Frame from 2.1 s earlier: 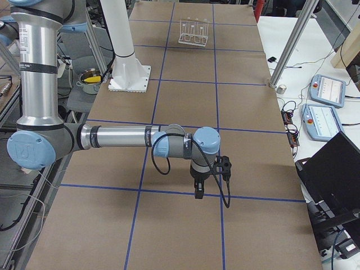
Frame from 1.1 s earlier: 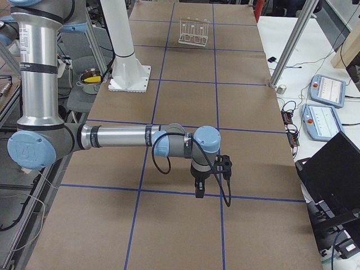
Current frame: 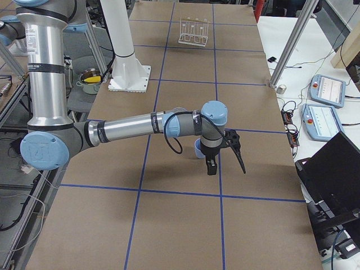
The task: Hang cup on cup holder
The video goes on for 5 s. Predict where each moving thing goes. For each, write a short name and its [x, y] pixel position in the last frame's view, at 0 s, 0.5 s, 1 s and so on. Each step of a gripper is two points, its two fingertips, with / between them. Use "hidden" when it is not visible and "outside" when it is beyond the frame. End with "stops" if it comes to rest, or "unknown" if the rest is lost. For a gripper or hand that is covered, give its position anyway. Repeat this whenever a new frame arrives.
robot's left gripper: outside outside outside outside outside outside outside outside outside [217, 5]/[218, 5] [218, 10]/[220, 5]
robot's right gripper: [206, 153]/[211, 171] [206, 146]/[212, 163] [206, 143]/[212, 159] [207, 140]/[211, 155] [206, 143]/[210, 159] [204, 146]/[207, 160] [205, 150]/[205, 151] [206, 129]/[206, 130] [213, 103]/[213, 104] [212, 86]/[213, 87] [208, 73]/[209, 73]

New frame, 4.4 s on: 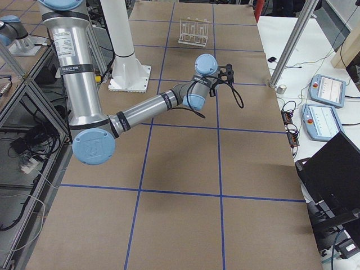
light blue cup: hidden hidden hidden [194, 36] [190, 31] [186, 25] [183, 22] [182, 22] stops
robot's left gripper: [217, 3]/[218, 5] [218, 10]/[220, 6] [212, 16]/[215, 7] [198, 22]/[202, 10] [191, 23]/[196, 10] [187, 24]/[193, 11] [185, 25]/[190, 12] [183, 25]/[189, 12] [182, 26]/[188, 12] [181, 26]/[187, 13] [179, 25]/[185, 15]
robot's right gripper: [213, 88]/[213, 89] [209, 75]/[209, 75] [203, 59]/[203, 60] [194, 44]/[194, 45] [189, 34]/[189, 35] [186, 32]/[186, 32] [184, 31]/[184, 32] stops

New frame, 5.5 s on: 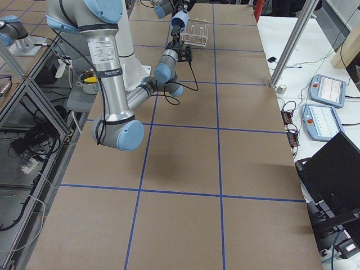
light blue cup: [180, 20] [185, 20] [196, 21] [207, 23] [216, 24] [214, 17] [212, 13] [210, 12] [209, 14] [207, 16] [206, 19]
robot's left gripper: [179, 23]/[185, 14] [187, 21]/[192, 12] [201, 26]/[206, 17] [211, 29]/[214, 23] [215, 22]/[217, 18] [212, 15]/[214, 13] [213, 7]/[214, 9] [209, 6]/[210, 10] [208, 8]/[209, 13] [208, 11]/[208, 17] [207, 14]/[208, 20]
robot's right gripper: [181, 26]/[184, 40] [185, 32]/[187, 47] [210, 63]/[214, 79] [233, 104]/[238, 120] [236, 135]/[243, 153] [214, 167]/[217, 186] [209, 167]/[211, 185] [207, 157]/[209, 174] [206, 159]/[208, 177] [208, 161]/[211, 179] [209, 161]/[211, 179]

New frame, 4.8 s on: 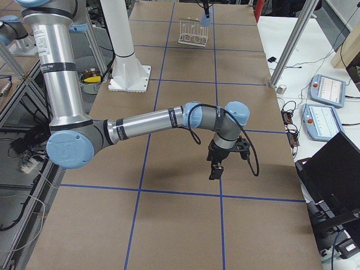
light blue cup: [206, 19] [205, 21] [204, 24] [202, 29] [201, 34] stops
robot's left gripper: [207, 13]/[208, 19] [207, 15]/[207, 21] [206, 17]/[207, 23] [205, 18]/[206, 26] [205, 19]/[205, 26] [208, 10]/[208, 17] outside/[211, 3] outside stops
robot's right gripper: [209, 161]/[211, 179] [209, 161]/[211, 179] [209, 161]/[211, 178] [209, 160]/[212, 178] [211, 159]/[214, 176] [213, 158]/[215, 176] [215, 157]/[219, 175] [212, 163]/[214, 182] [205, 170]/[205, 189] [199, 176]/[197, 196] [198, 176]/[197, 196]

